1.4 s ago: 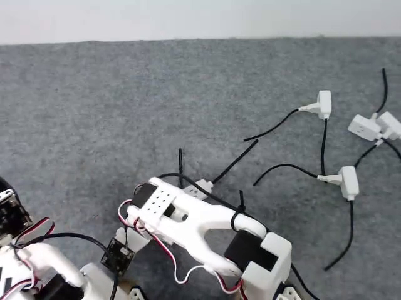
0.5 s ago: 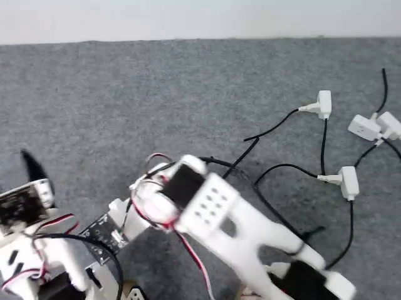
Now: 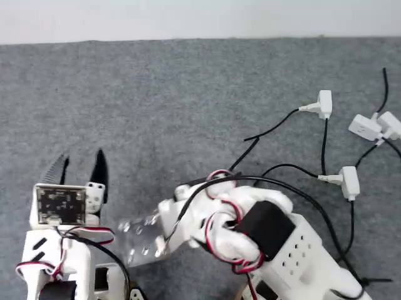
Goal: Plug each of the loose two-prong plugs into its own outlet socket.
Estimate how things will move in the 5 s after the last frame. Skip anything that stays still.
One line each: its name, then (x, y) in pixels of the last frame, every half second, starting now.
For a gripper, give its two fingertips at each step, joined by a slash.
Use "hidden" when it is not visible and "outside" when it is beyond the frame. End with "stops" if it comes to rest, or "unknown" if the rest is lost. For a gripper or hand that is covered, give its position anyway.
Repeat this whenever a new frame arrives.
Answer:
left gripper: (66, 152)/(101, 148) (93, 161)/(124, 166) (120, 170)/(147, 185) (147, 178)/(170, 203) (147, 175)/(168, 197) (144, 171)/(168, 188) (143, 167)/(170, 181) (143, 165)/(170, 178) (126, 162)/(154, 169) (98, 158)/(129, 159) (75, 158)/(105, 156)
right gripper: (180, 201)/(178, 186) (181, 198)/(181, 183) (181, 195)/(183, 180) (182, 192)/(186, 177) (181, 195)/(186, 180) (181, 197)/(187, 183) (183, 200)/(188, 186) (184, 201)/(189, 187) (195, 199)/(199, 185) (211, 195)/(213, 180) (218, 187)/(217, 172)

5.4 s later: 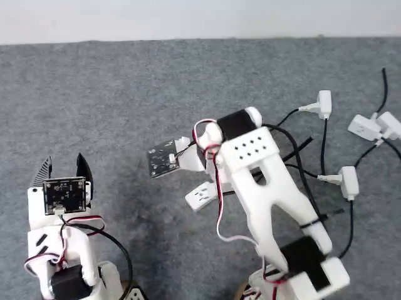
left gripper: (49, 156)/(80, 152) (49, 154)/(78, 150) (124, 165)/(156, 172) (141, 167)/(167, 181) (134, 168)/(162, 178) (130, 169)/(159, 176) (130, 169)/(159, 176) (87, 159)/(116, 159) (61, 153)/(91, 148) stops
right gripper: (226, 189)/(222, 175) (225, 187)/(220, 174) (209, 193)/(204, 179) (194, 178)/(194, 163) (190, 184)/(192, 159) (187, 192)/(193, 158) (187, 202)/(198, 163) (189, 218)/(204, 186) (187, 229)/(205, 205) (182, 232)/(200, 213) (183, 231)/(197, 216)

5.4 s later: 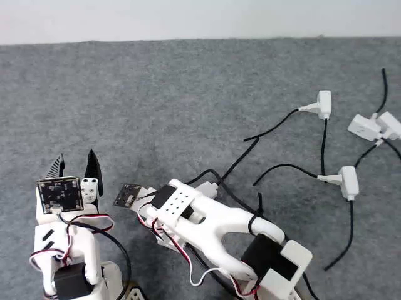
left gripper: (62, 152)/(91, 149) (79, 155)/(108, 155) (96, 158)/(125, 161) (113, 162)/(142, 167) (130, 167)/(157, 176) (144, 171)/(169, 183) (145, 171)/(170, 183) (145, 171)/(170, 183) (145, 171)/(170, 183) (136, 168)/(162, 178) (122, 162)/(149, 169)
right gripper: (183, 231)/(194, 219) (185, 223)/(194, 210) (187, 214)/(195, 201) (188, 207)/(195, 193) (188, 206)/(194, 192) (187, 204)/(194, 190) (187, 203)/(194, 189) (187, 203)/(193, 189) (185, 200)/(191, 186) (192, 199)/(195, 185) (205, 199)/(203, 184)

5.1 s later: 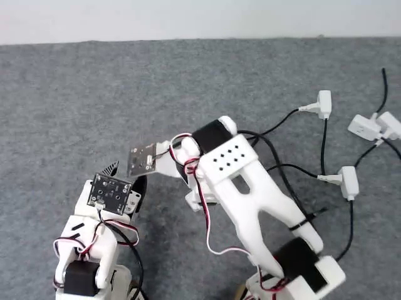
white two-prong plug with black cord: hidden hidden hidden hidden (194, 191) (198, 187) (204, 184) hidden hidden hidden hidden
left gripper: (119, 161)/(146, 167) (119, 161)/(146, 167) (120, 161)/(146, 167) (120, 161)/(146, 167) (120, 161)/(146, 167) (120, 161)/(146, 167) (121, 161)/(148, 167) (130, 163)/(156, 170) (138, 164)/(165, 173) stops
right gripper: (207, 199)/(205, 184) (206, 197)/(203, 183) (204, 196)/(200, 182) (203, 196)/(199, 182) (202, 196)/(198, 181) (206, 193)/(202, 178) (209, 190)/(206, 175) (200, 188)/(197, 174) (190, 187)/(189, 172) stops

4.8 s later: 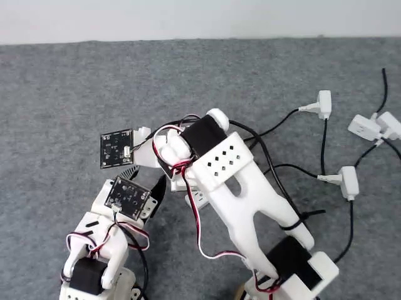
white two-prong plug with black cord: hidden (189, 182) (200, 185) hidden hidden hidden hidden hidden hidden hidden hidden
left gripper: (140, 166)/(166, 174) (135, 164)/(160, 172) (132, 163)/(158, 171) stops
right gripper: (189, 184)/(188, 170) (194, 188)/(192, 173) (207, 191)/(204, 177) (213, 193)/(210, 178) (210, 192)/(207, 178) (206, 192)/(203, 177) (204, 193)/(201, 179) (204, 195)/(200, 180) (202, 196)/(198, 182) stops

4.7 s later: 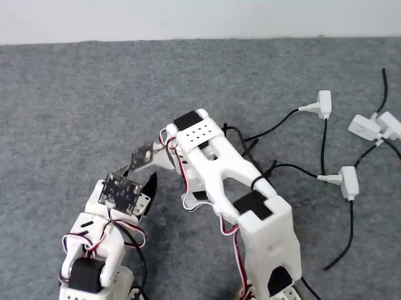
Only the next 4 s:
left gripper: (131, 164)/(157, 171) (131, 164)/(157, 171) (130, 164)/(156, 171) (128, 163)/(153, 171) (107, 161)/(133, 165) (102, 167)/(128, 172) (125, 186)/(138, 190) (131, 194)/(140, 197) (131, 194)/(140, 197)
right gripper: (201, 197)/(197, 183) (201, 197)/(197, 182) (202, 191)/(198, 174) (205, 176)/(204, 154) (238, 162)/(252, 134) (272, 181)/(297, 164) (301, 191)/(320, 181) (294, 201)/(306, 197) (290, 204)/(297, 202)

